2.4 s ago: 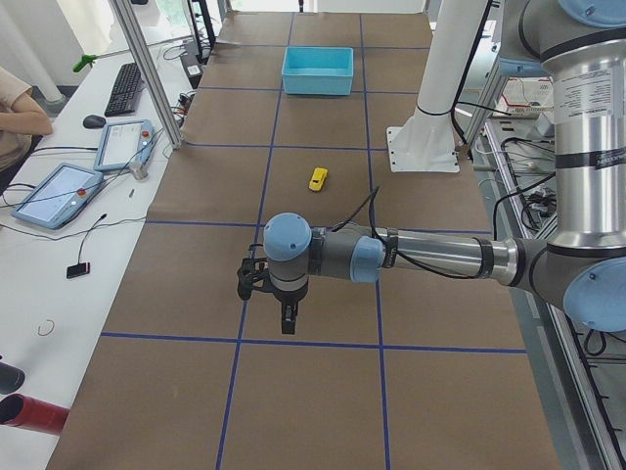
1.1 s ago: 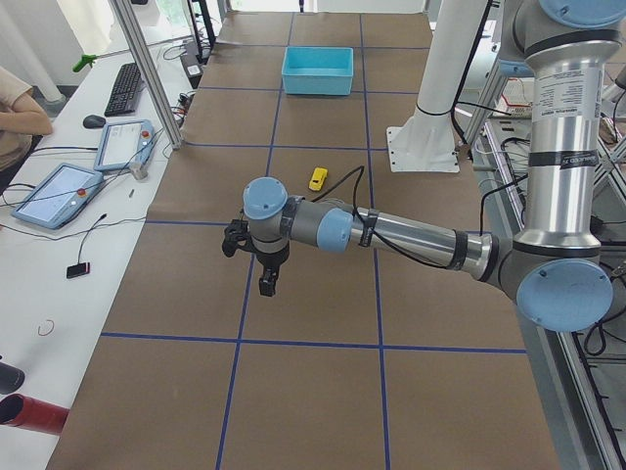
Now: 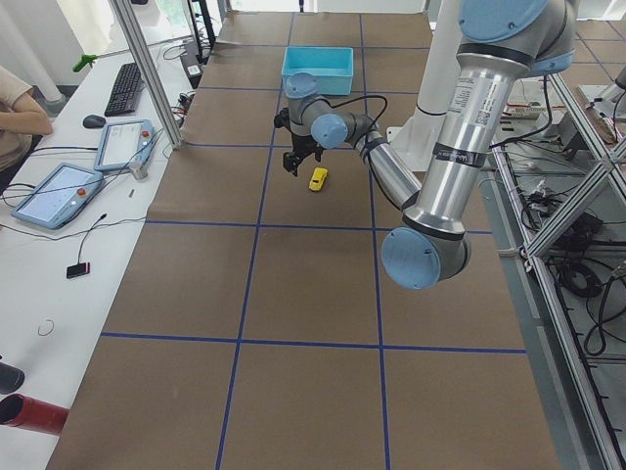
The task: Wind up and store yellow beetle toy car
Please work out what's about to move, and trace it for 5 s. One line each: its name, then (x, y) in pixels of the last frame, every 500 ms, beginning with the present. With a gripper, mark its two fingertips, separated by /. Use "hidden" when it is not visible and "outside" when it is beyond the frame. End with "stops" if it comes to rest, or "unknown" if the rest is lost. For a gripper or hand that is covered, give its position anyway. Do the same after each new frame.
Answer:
robot's left gripper: (296, 175)/(317, 162) (308, 154)/(332, 151) (306, 157)/(329, 162) (310, 161)/(331, 168) (311, 167)/(332, 172) (306, 169)/(327, 175) (309, 170)/(330, 176) (311, 172)/(326, 176) (307, 171)/(319, 173) (299, 169)/(312, 171) (295, 173)/(308, 175)

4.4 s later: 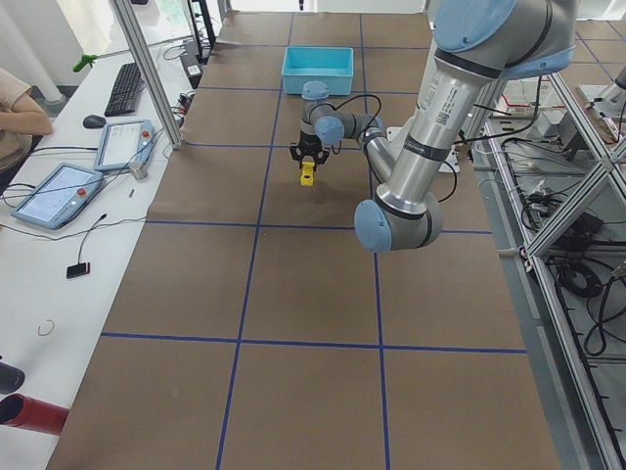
yellow beetle toy car: (307, 173) (308, 179) (309, 184) (310, 190) (311, 197) (312, 203) (311, 207) (311, 210) (312, 213) (313, 216) (314, 219)
robot's left gripper: (301, 169)/(314, 171) (295, 172)/(308, 174) (299, 177)/(312, 178) (304, 186)/(318, 187) (305, 191)/(318, 193) (307, 199)/(320, 200) (306, 203)/(319, 205) (306, 204)/(319, 206) (306, 207)/(319, 209) (307, 209)/(320, 211) (308, 212)/(321, 214)

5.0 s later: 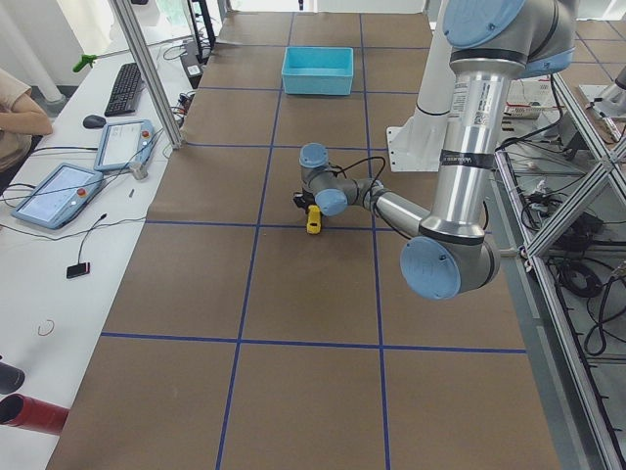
yellow beetle toy car: (314, 219) (312, 222) (310, 225) (308, 228) (308, 233) (309, 236) (309, 239) (310, 241) (310, 243) (310, 246) (311, 226)
robot's left gripper: (308, 213)/(321, 215) (306, 217)/(319, 219) (304, 219)/(317, 221) (302, 222)/(315, 223) (302, 226)/(315, 227) (303, 229)/(317, 230) (304, 231)/(318, 232) (305, 234)/(318, 235) (304, 236)/(318, 237) (305, 239)/(318, 240) (299, 236)/(321, 239)

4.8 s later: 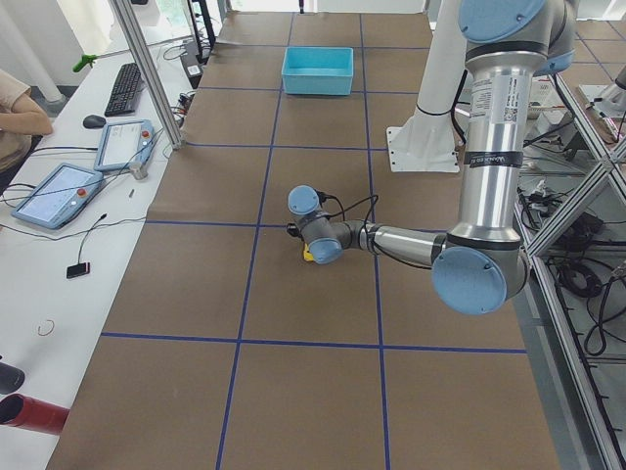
yellow beetle toy car: (310, 247) (313, 204) (315, 160) (317, 138) (318, 120) (319, 114) stops
robot's left gripper: (304, 239)/(319, 241) (294, 235)/(320, 239) (277, 250)/(304, 249) (261, 284)/(288, 269) (266, 321)/(280, 290) (280, 350)/(285, 314) (293, 365)/(296, 327) stops
robot's right gripper: (305, 17)/(305, 7) (305, 17)/(305, 8) (305, 17)/(304, 8) (305, 16)/(305, 7) (296, 12)/(294, 3) (290, 32)/(280, 23) (317, 60)/(300, 55) (335, 82)/(315, 78) (336, 97)/(317, 94) (330, 104)/(311, 101) (327, 110)/(307, 107)

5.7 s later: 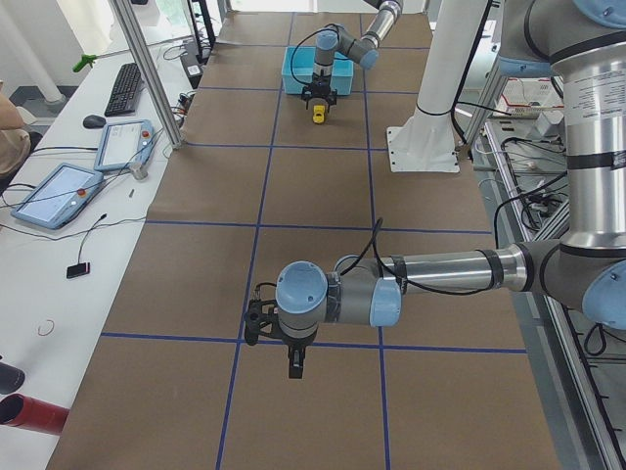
yellow beetle toy car: (319, 114) (320, 114) (322, 114) (322, 94) (322, 71) (323, 50) (324, 54) (325, 58) (324, 63) (322, 69) (321, 75)
robot's right gripper: (329, 115)/(310, 112) (332, 117)/(313, 114) (331, 119)/(316, 116) (327, 115)/(317, 113) (324, 81)/(314, 79) (333, 53)/(323, 52) (337, 54)/(327, 53) (333, 62)/(324, 62) (330, 68)/(321, 68) (329, 75)/(320, 75) (330, 78)/(319, 78)

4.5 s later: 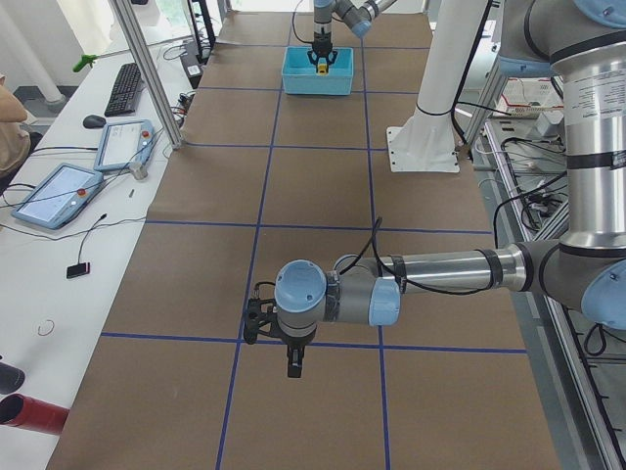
robot's right gripper: (329, 75)/(320, 75) (330, 78)/(319, 78) (333, 73)/(315, 73) (323, 45)/(305, 40) (310, 16)/(301, 8) (309, 12)/(307, 5) (312, 16)/(312, 8) stops

